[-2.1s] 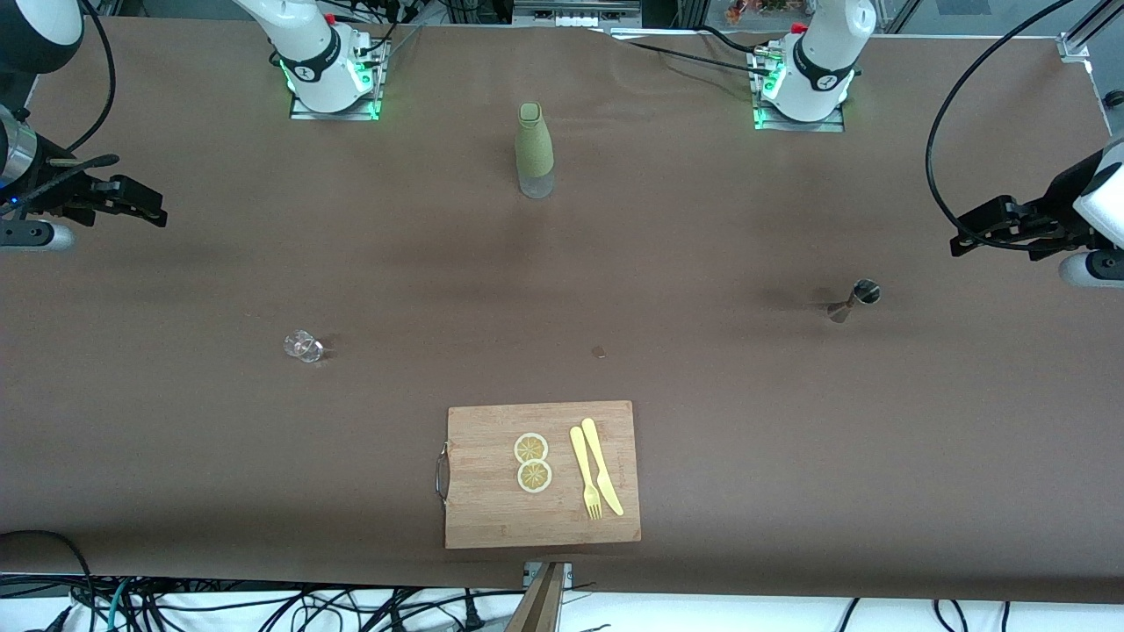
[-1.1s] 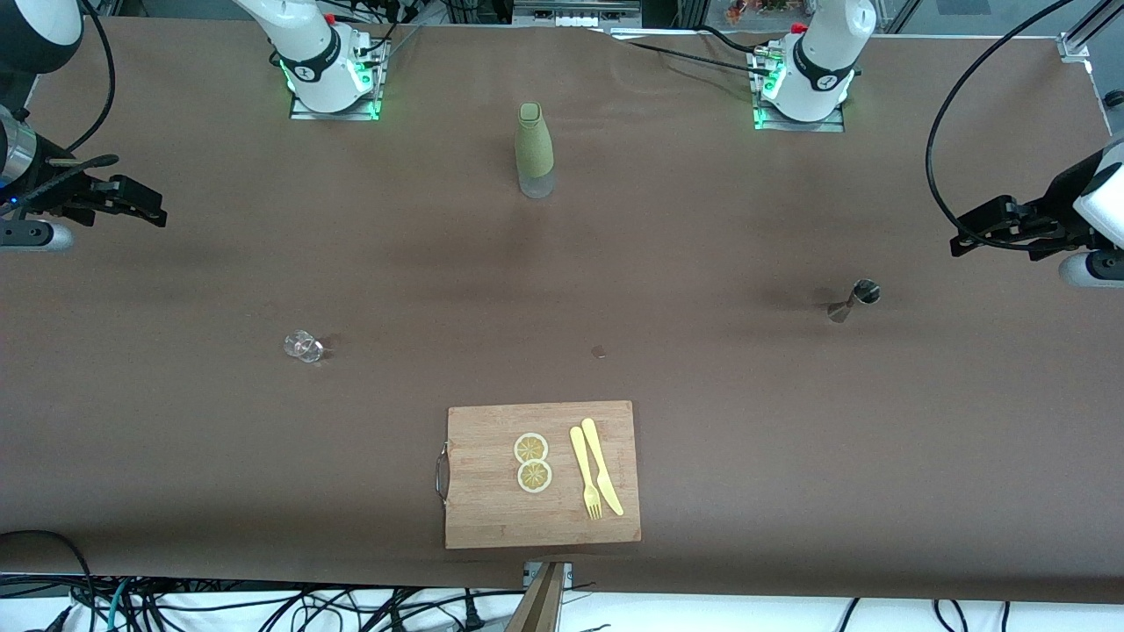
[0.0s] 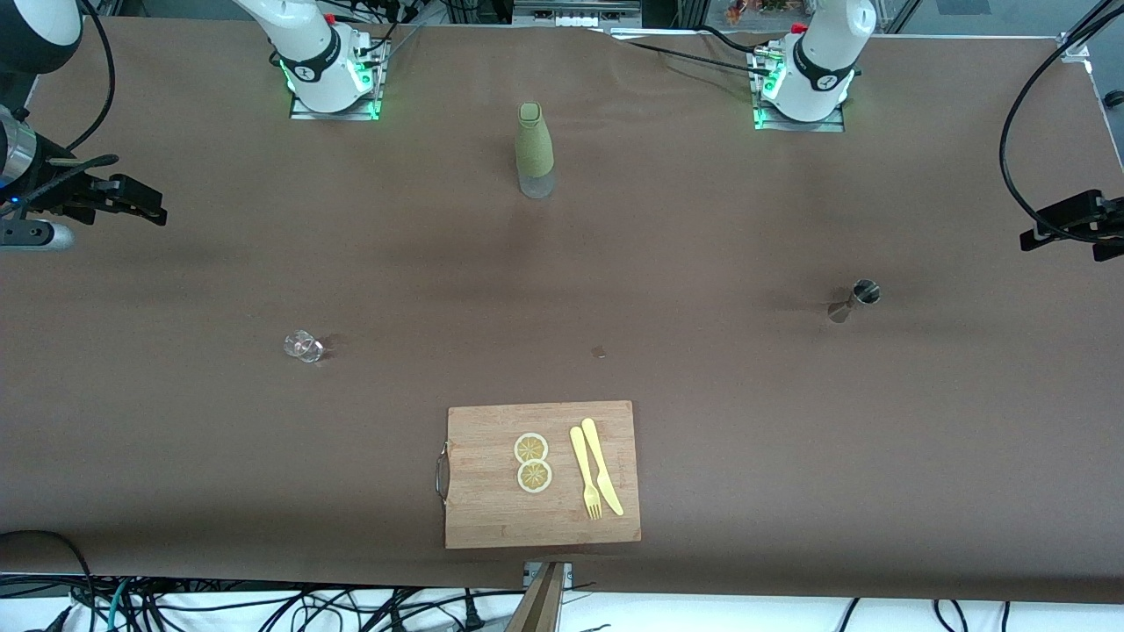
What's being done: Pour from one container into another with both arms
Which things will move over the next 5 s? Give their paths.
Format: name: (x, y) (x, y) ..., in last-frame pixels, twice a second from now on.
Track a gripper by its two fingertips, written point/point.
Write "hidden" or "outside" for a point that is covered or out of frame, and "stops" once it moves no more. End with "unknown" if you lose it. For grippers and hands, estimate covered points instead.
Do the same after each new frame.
robot's left gripper: (1022, 244)/(1091, 253) (1037, 227)/(1091, 259) (1038, 221)/(1069, 269) (1010, 225)/(1015, 280) (956, 251)/(956, 302) (928, 259)/(930, 307) (901, 270)/(905, 314) (881, 275)/(885, 319) (858, 283)/(862, 327) (849, 285)/(852, 328) (846, 286)/(848, 327)
robot's right gripper: (93, 218)/(159, 220) (93, 218)/(159, 220) (79, 230)/(144, 226) (89, 271)/(132, 237) (146, 311)/(168, 265) (211, 378)/(224, 330) (255, 372)/(261, 326) (279, 364)/(282, 320) (300, 364)/(303, 320) (310, 364)/(312, 320) (315, 369)/(319, 325)

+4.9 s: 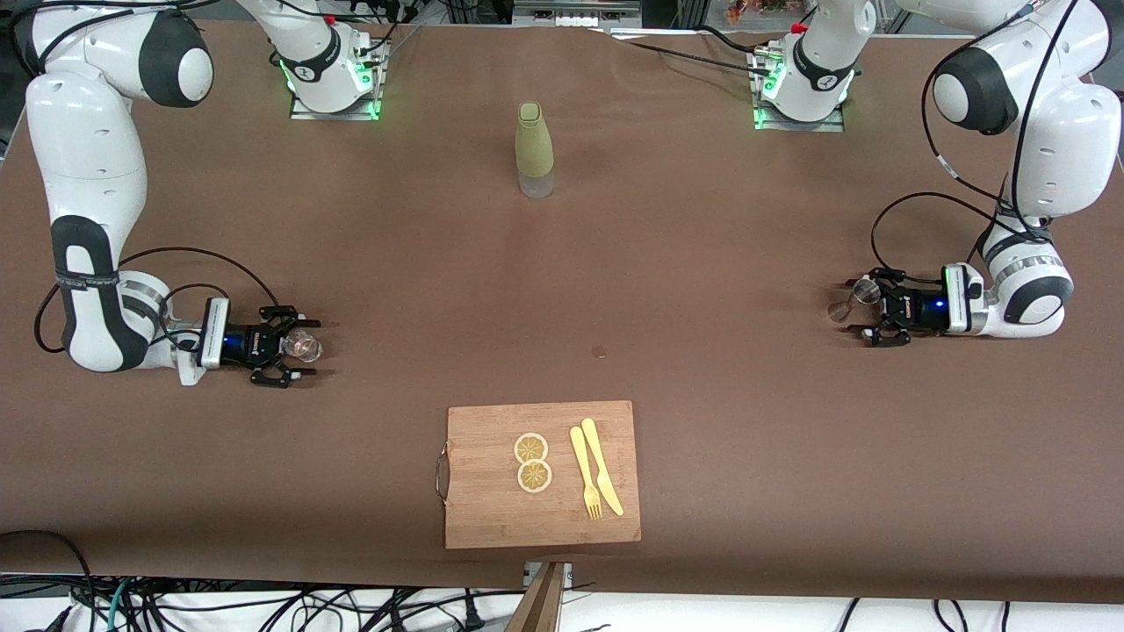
small clear glass cup: (304, 348) (304, 348) (302, 346) (301, 343) (308, 344) (333, 347) (379, 347) (439, 357) (488, 356) (531, 351) (541, 345)
metal jigger: (854, 300) (854, 300) (854, 300) (854, 300) (850, 303) (816, 319) (740, 339) (681, 343) (634, 343) (593, 342) (588, 344)
robot's left gripper: (846, 285)/(848, 327) (845, 288)/(846, 322) (842, 296)/(842, 310) (843, 297)/(843, 307) (840, 300)/(840, 310) (809, 316)/(808, 327) (730, 338)/(730, 349) (672, 345)/(671, 356) (623, 345)/(622, 357) (586, 342)/(587, 353) (583, 344)/(584, 355)
robot's right gripper: (314, 369)/(318, 325) (318, 367)/(322, 326) (326, 352)/(327, 342) (327, 349)/(328, 343) (339, 347)/(339, 341) (364, 347)/(364, 341) (411, 344)/(410, 337) (472, 361)/(473, 354) (514, 368)/(515, 360) (547, 362)/(549, 355) (553, 357)/(554, 350)

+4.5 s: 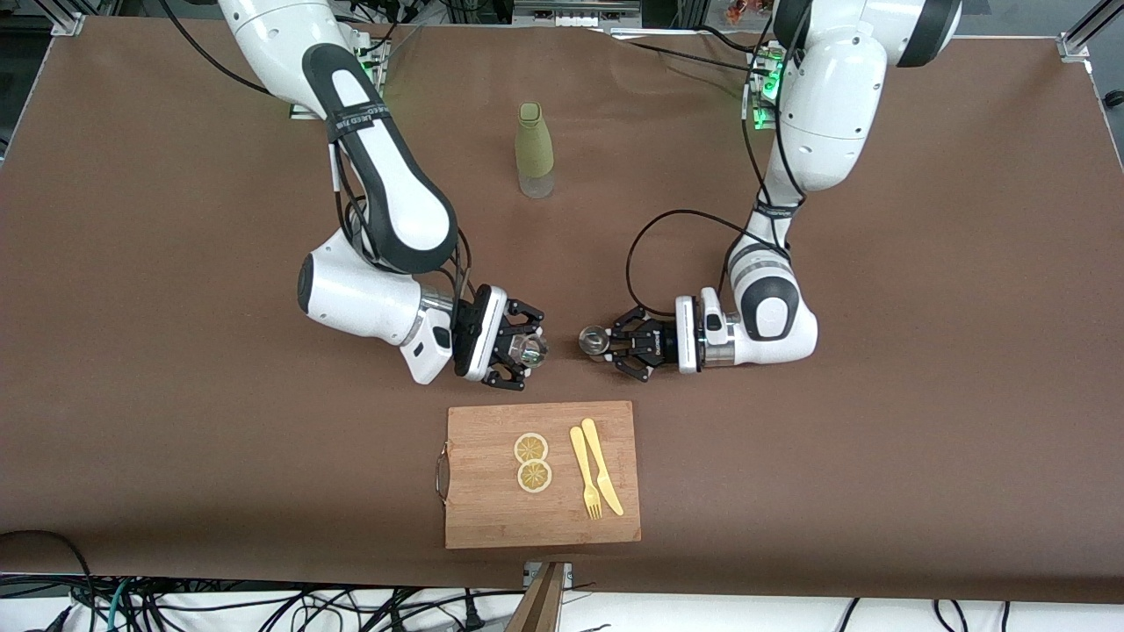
small clear glass cup: (530, 351) (540, 345) (550, 340) (560, 334) stops
robot's right gripper: (546, 363)/(548, 356) (553, 357)/(555, 350) (565, 348)/(567, 341) (569, 344)/(570, 338) (565, 345)/(566, 338) (556, 350)/(557, 344) stops

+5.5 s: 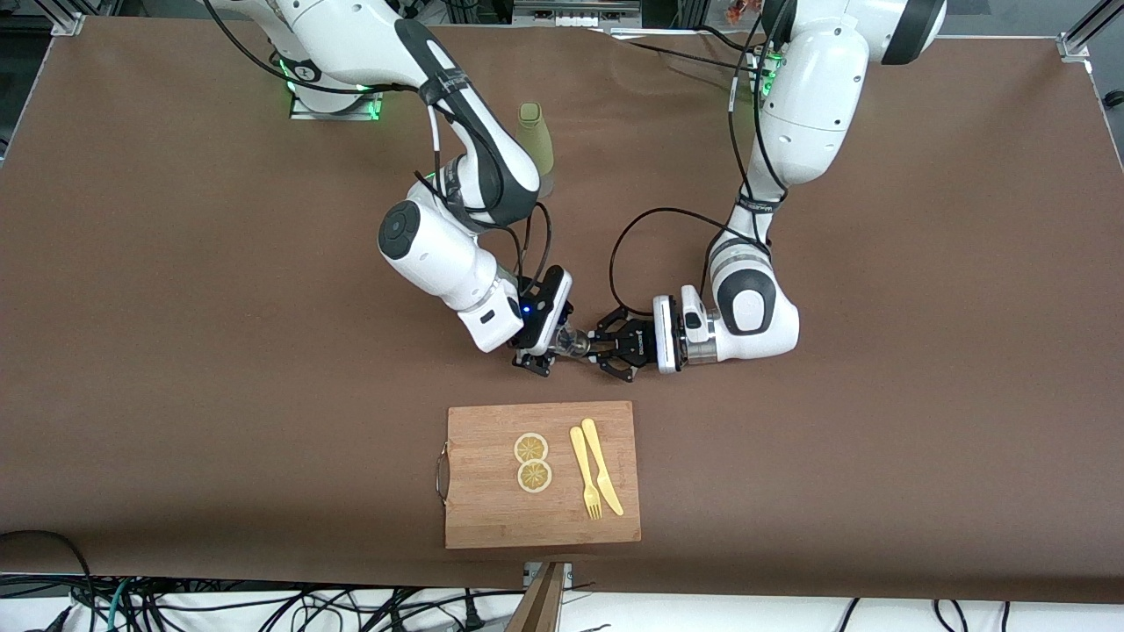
small clear glass cup: (562, 341) (542, 346) (469, 343) (354, 349) (312, 344) (308, 334) (304, 325) (308, 324) stops
metal jigger: (578, 346) (590, 351) (652, 354) (735, 334) (785, 319) (816, 306) (845, 295) stops
robot's left gripper: (572, 345)/(573, 356) (582, 349)/(582, 360) (642, 353)/(643, 365) (727, 333)/(727, 344) (796, 310)/(796, 320) (834, 298)/(835, 308) (835, 294)/(836, 304) (832, 293)/(833, 303) (838, 284)/(841, 316) (907, 291)/(902, 335) (951, 314)/(963, 355)
robot's right gripper: (565, 356)/(567, 350) (557, 360)/(560, 354) (490, 353)/(492, 345) (374, 351)/(375, 343) (332, 364)/(333, 357) (333, 351)/(334, 345) (334, 331)/(334, 325) (340, 328)/(340, 322) (338, 336)/(340, 315) (329, 345)/(332, 308) (305, 347)/(308, 304)

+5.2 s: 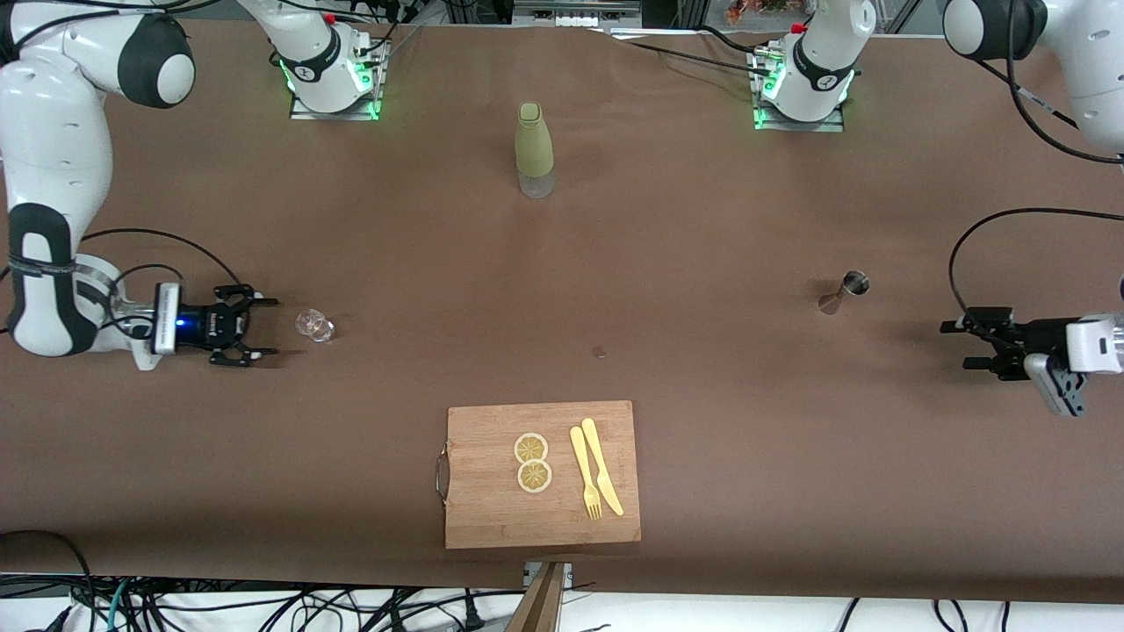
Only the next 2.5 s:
robot's left gripper: (943, 328)/(964, 362) (889, 340)/(935, 357) (948, 312)/(1016, 334) (971, 264)/(1045, 265) (923, 244)/(996, 248) (924, 253)/(997, 257)
robot's right gripper: (277, 348)/(279, 303) (239, 343)/(237, 295) (179, 331)/(182, 285) (130, 293)/(154, 252) (79, 232)/(134, 213) (91, 228)/(158, 225)

